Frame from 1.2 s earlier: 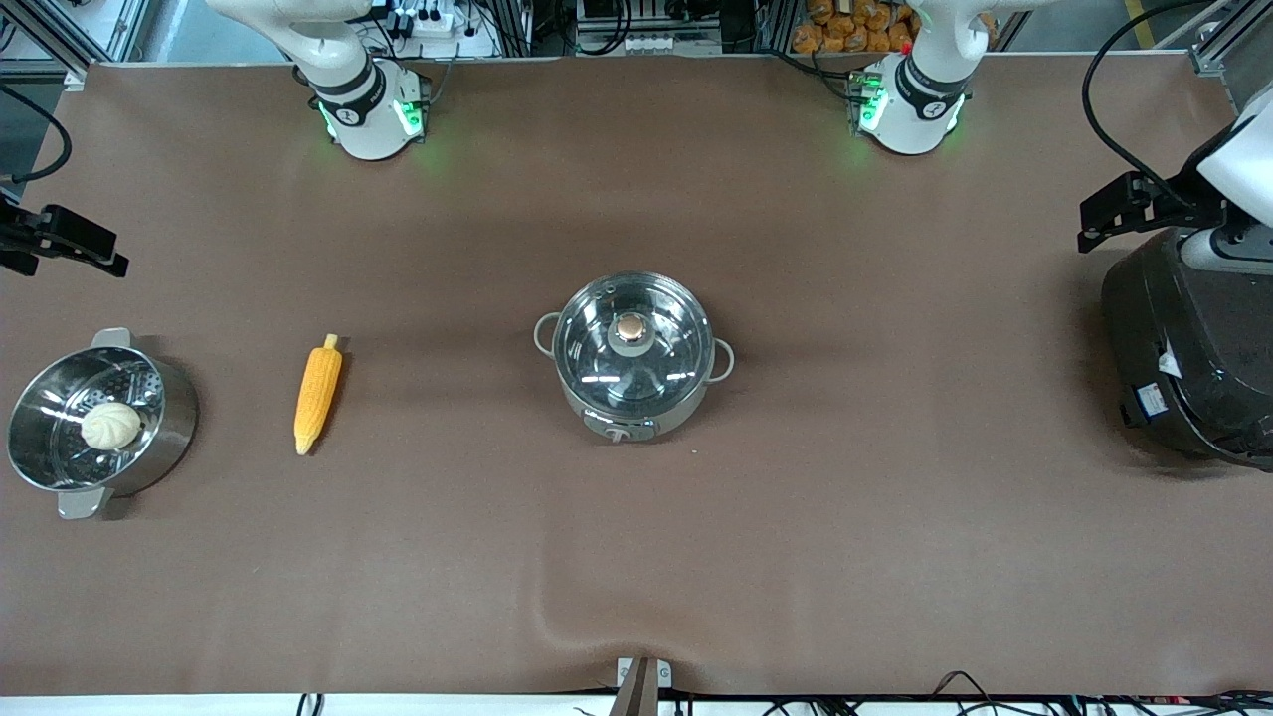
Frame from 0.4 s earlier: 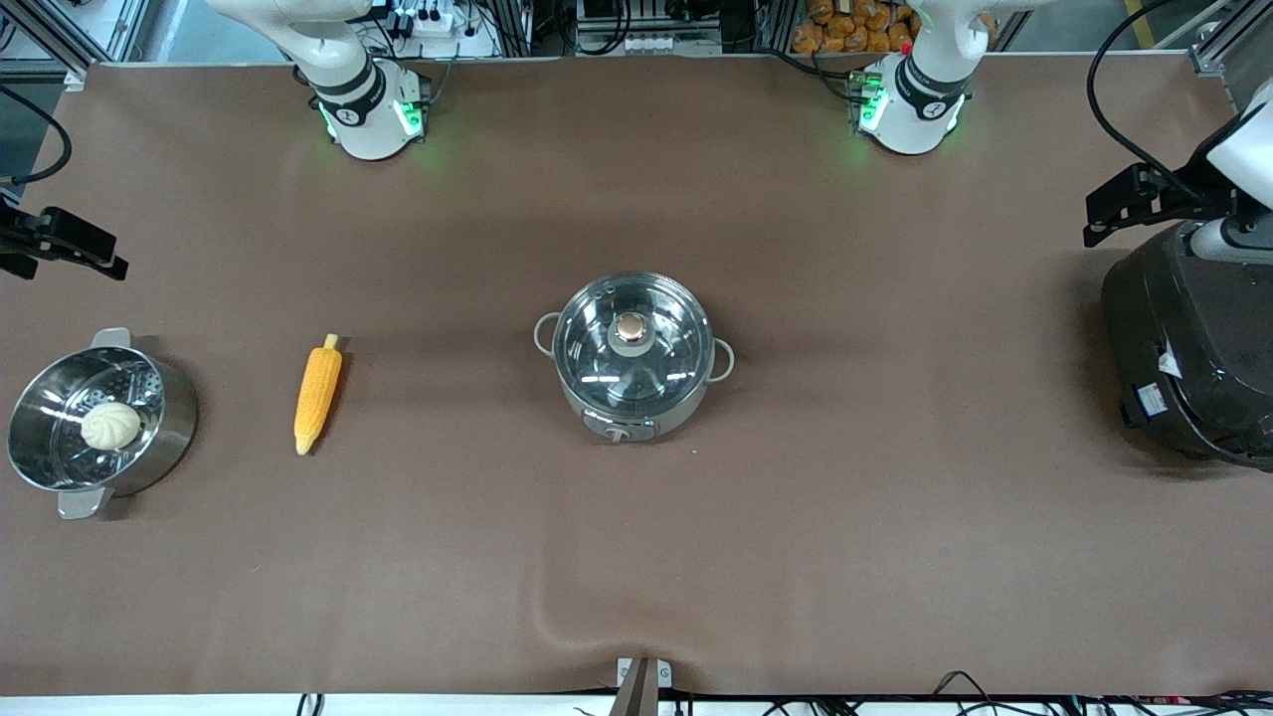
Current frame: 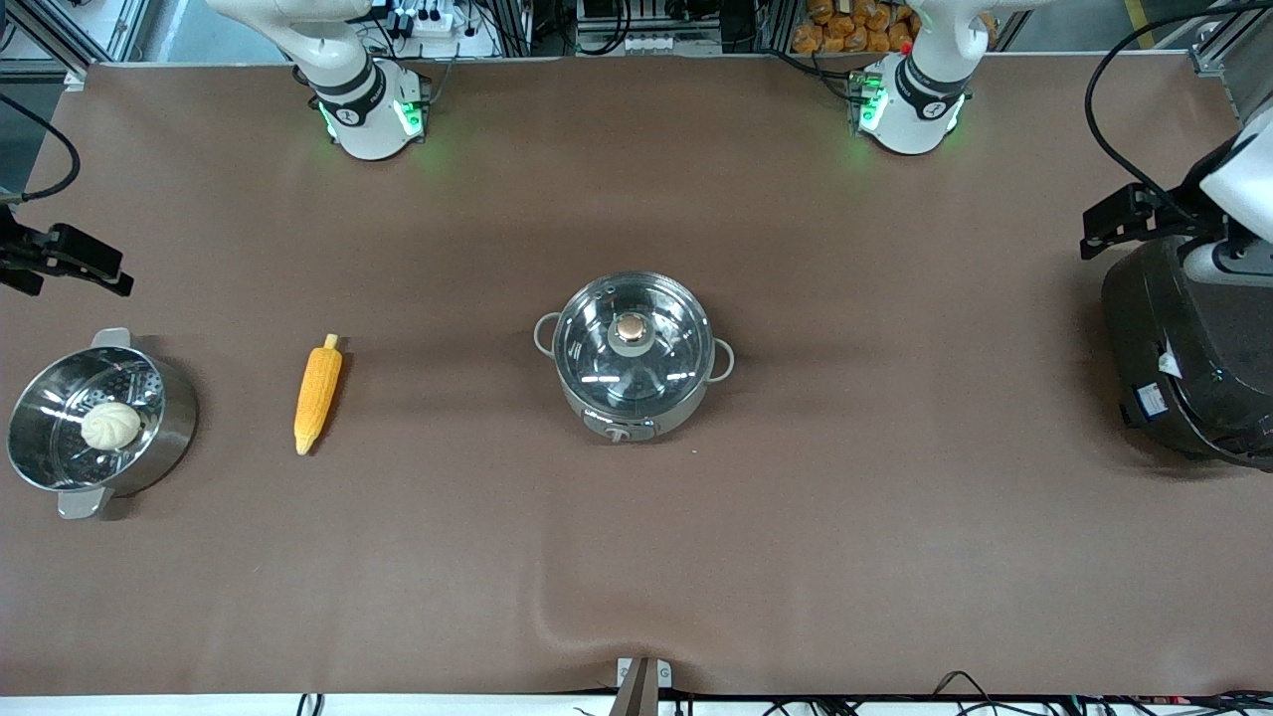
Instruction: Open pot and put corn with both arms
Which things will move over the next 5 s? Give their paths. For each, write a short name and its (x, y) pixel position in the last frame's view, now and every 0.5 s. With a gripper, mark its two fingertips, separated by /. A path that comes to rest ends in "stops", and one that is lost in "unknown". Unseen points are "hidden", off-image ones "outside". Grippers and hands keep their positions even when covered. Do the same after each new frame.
robot's left gripper: (1085, 253)/(1175, 259) (1113, 274)/(1198, 274) (935, 306)/(1005, 324) (761, 278)/(828, 289) (634, 288)/(698, 288) (604, 299)/(663, 298) (608, 319)/(666, 315) (601, 330)/(660, 327) (611, 340)/(649, 335) stops
robot's right gripper: (45, 287)/(128, 288) (111, 342)/(185, 342) (217, 366)/(278, 365) (274, 380)/(326, 379) (301, 381)/(348, 384) (316, 391)/(340, 392) (297, 394)/(322, 391) (291, 391)/(315, 388) (286, 393)/(310, 391) (290, 381)/(316, 377) (296, 379)/(322, 377)

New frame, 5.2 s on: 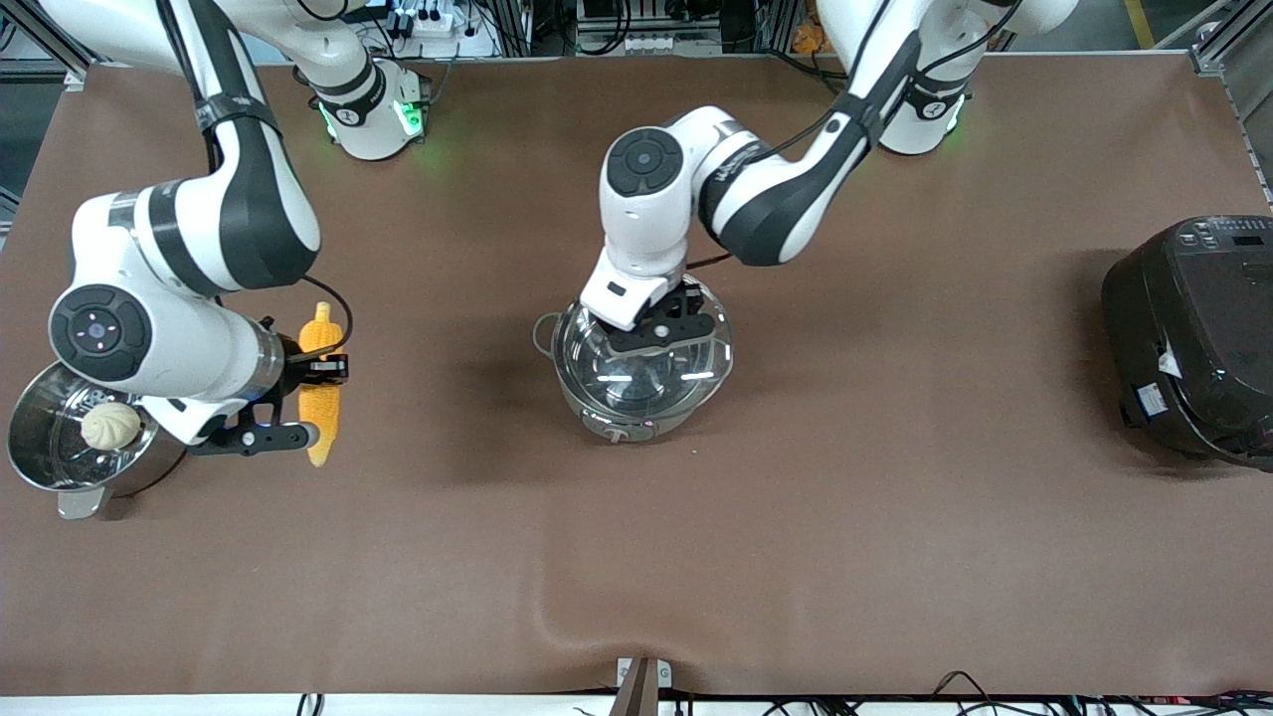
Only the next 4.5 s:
yellow corn cob: (320, 384) (464, 368) (608, 353) (631, 353) stops
glass pot lid with knob: (644, 346) (733, 388) (821, 431) (850, 462) stops
robot's left gripper: (631, 339)/(663, 333) (759, 400)/(789, 384) (827, 441)/(852, 422) (848, 476)/(871, 457) (850, 476)/(872, 458) (856, 487)/(896, 453) (938, 421)/(999, 393) (1021, 326)/(1101, 312) (1055, 231)/(1145, 231) (1033, 209)/(1123, 216)
robot's right gripper: (311, 378)/(337, 376) (461, 340)/(487, 339) (623, 326)/(646, 327) (607, 341)/(645, 344) (481, 347)/(547, 358) (260, 357)/(331, 371) (100, 331)/(175, 336) (61, 299)/(145, 298) (49, 296)/(135, 294) (44, 292)/(130, 291)

